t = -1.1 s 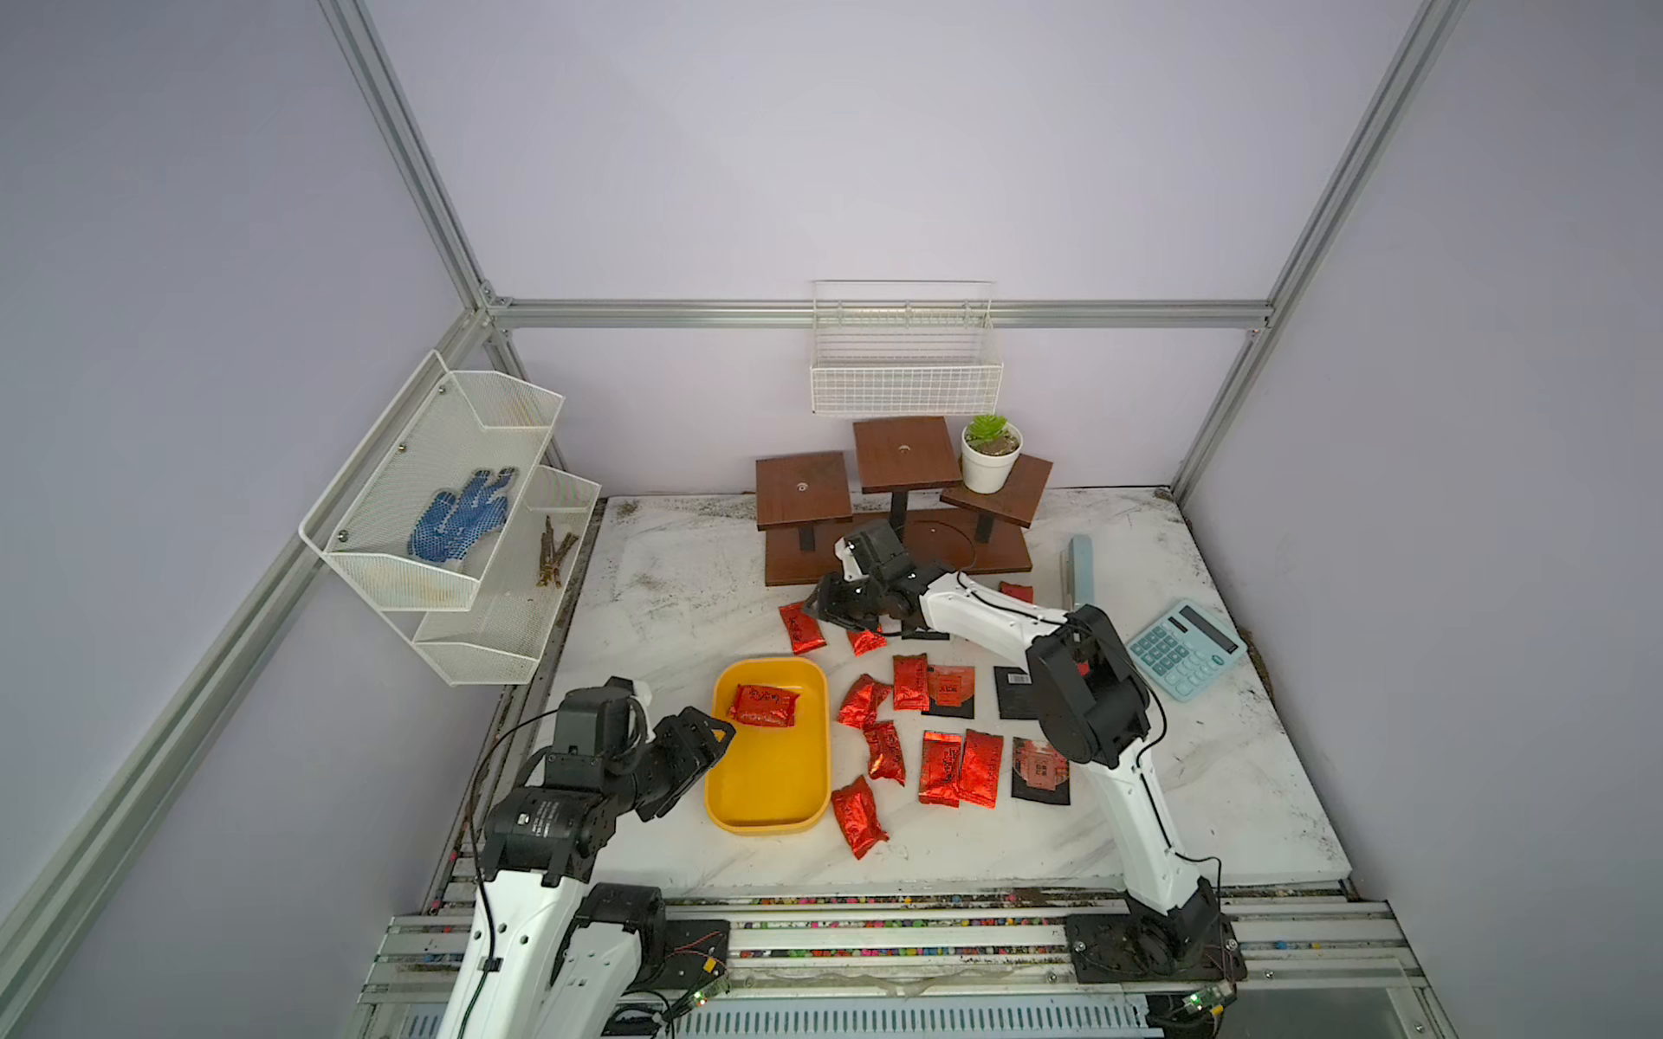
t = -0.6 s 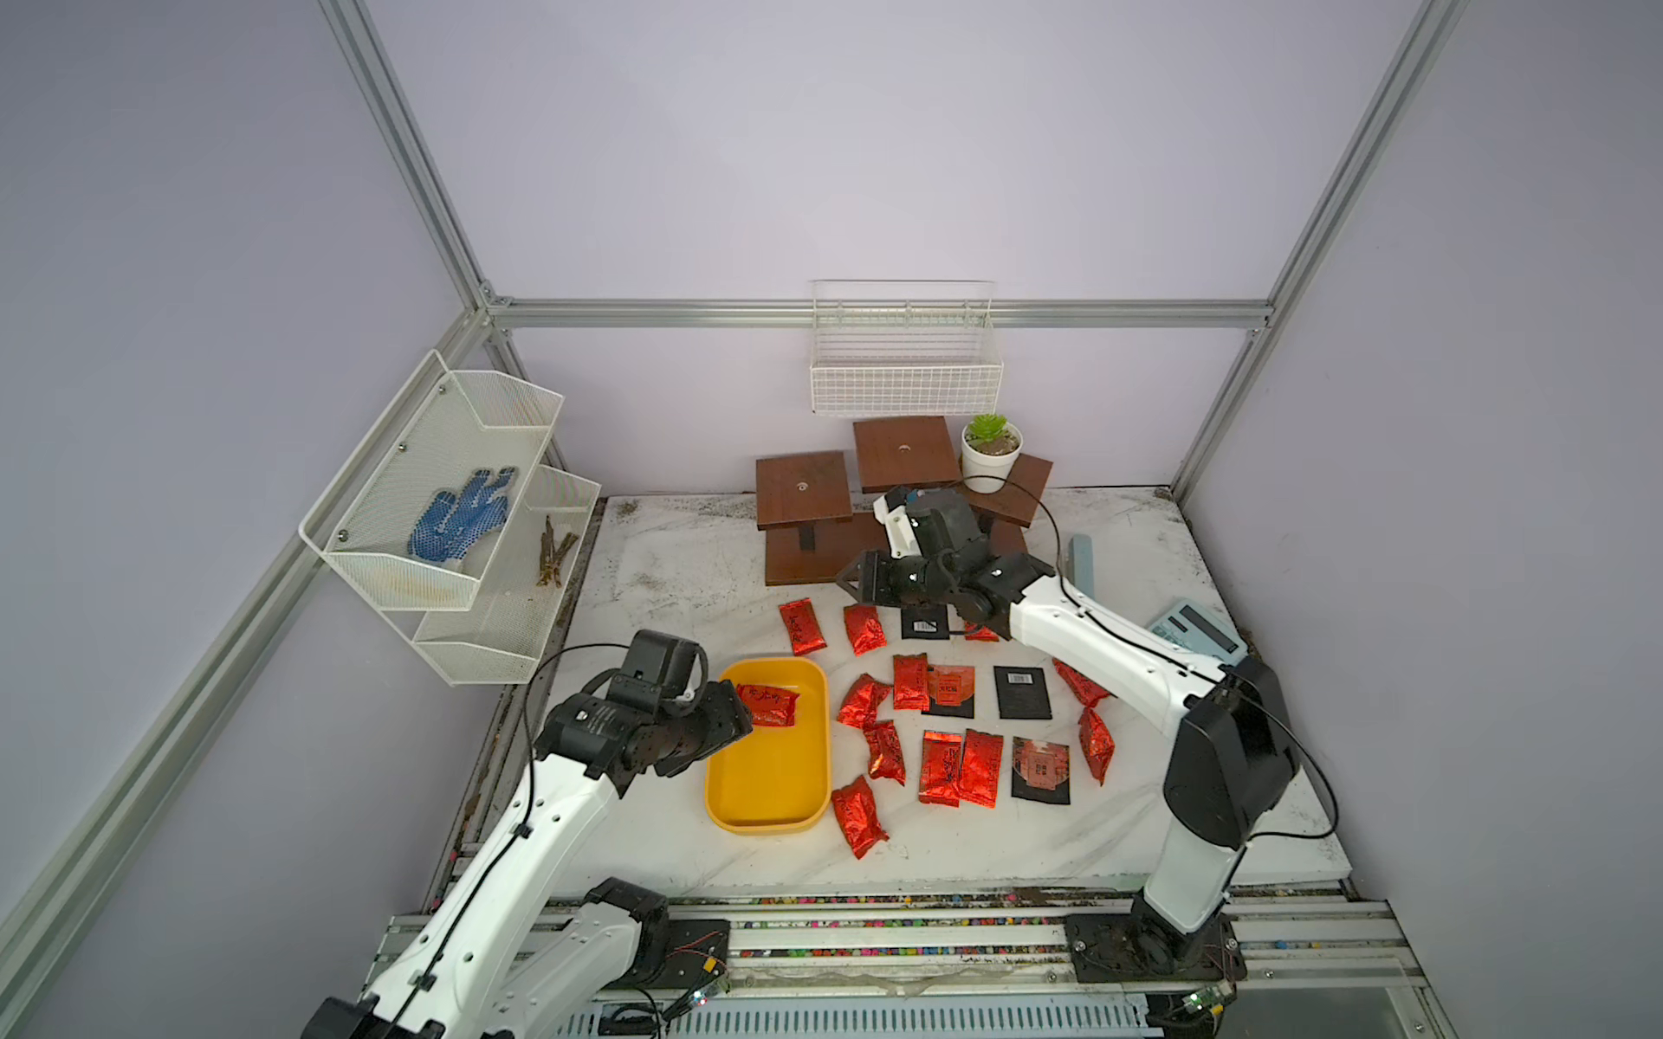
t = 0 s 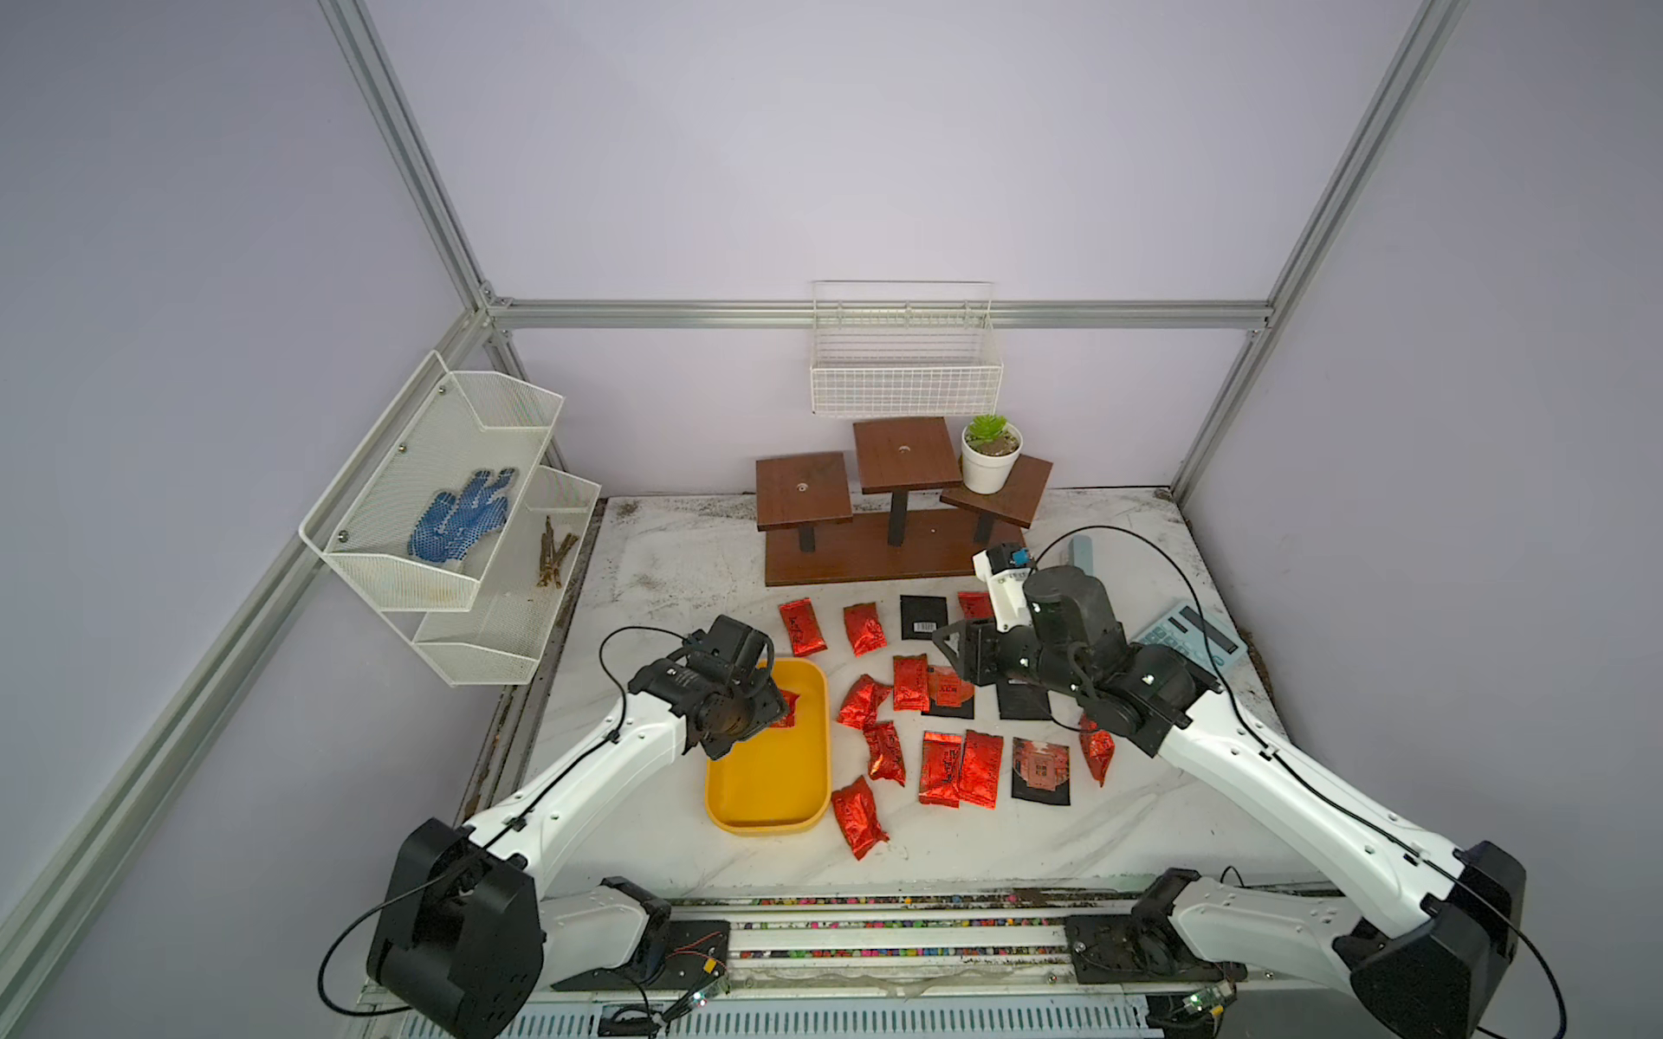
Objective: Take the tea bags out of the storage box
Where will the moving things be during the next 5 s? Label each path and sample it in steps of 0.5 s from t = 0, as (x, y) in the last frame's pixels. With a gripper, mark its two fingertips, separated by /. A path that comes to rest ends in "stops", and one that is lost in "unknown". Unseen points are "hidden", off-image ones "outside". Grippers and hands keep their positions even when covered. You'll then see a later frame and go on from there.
red foil tea bag: (764, 704) (764, 704) hidden (790, 696) (748, 626) (743, 634) stops
left gripper: (764, 727)/(777, 701) (764, 727)/(777, 699) (777, 720)/(790, 694) (793, 714)/(803, 691) (746, 634)/(759, 618) (725, 634)/(756, 623) (712, 644)/(754, 636) (735, 616)/(730, 571) (717, 642)/(709, 590) (704, 659)/(639, 654) (695, 647)/(612, 659)
right gripper: (946, 662)/(933, 631) (972, 688)/(954, 657) (974, 691)/(956, 662) (974, 691)/(956, 662) (974, 694)/(956, 665) (987, 704)/(972, 673) (987, 707)/(974, 675) (1013, 681)/(1000, 636) (1078, 621)/(1154, 605) (1071, 636)/(1148, 636) (1066, 637)/(1145, 648)

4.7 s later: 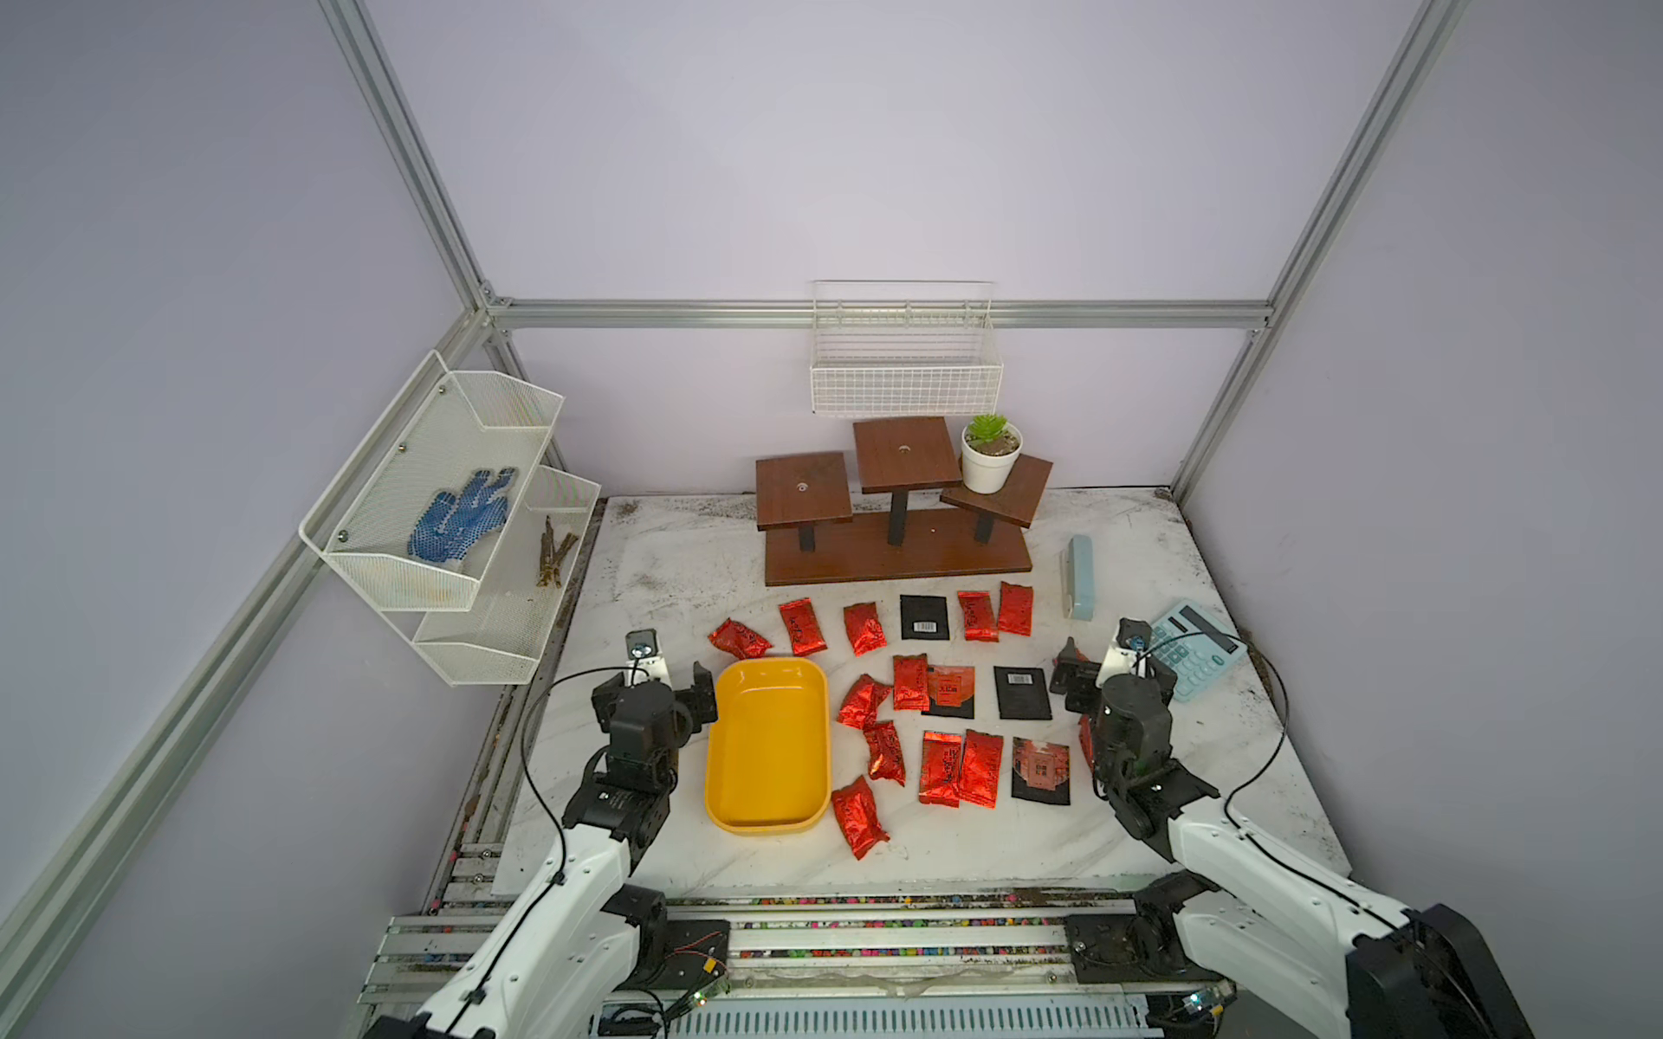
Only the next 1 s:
left gripper: (699, 665)/(616, 675) (694, 638)/(610, 651) (694, 627)/(612, 640)

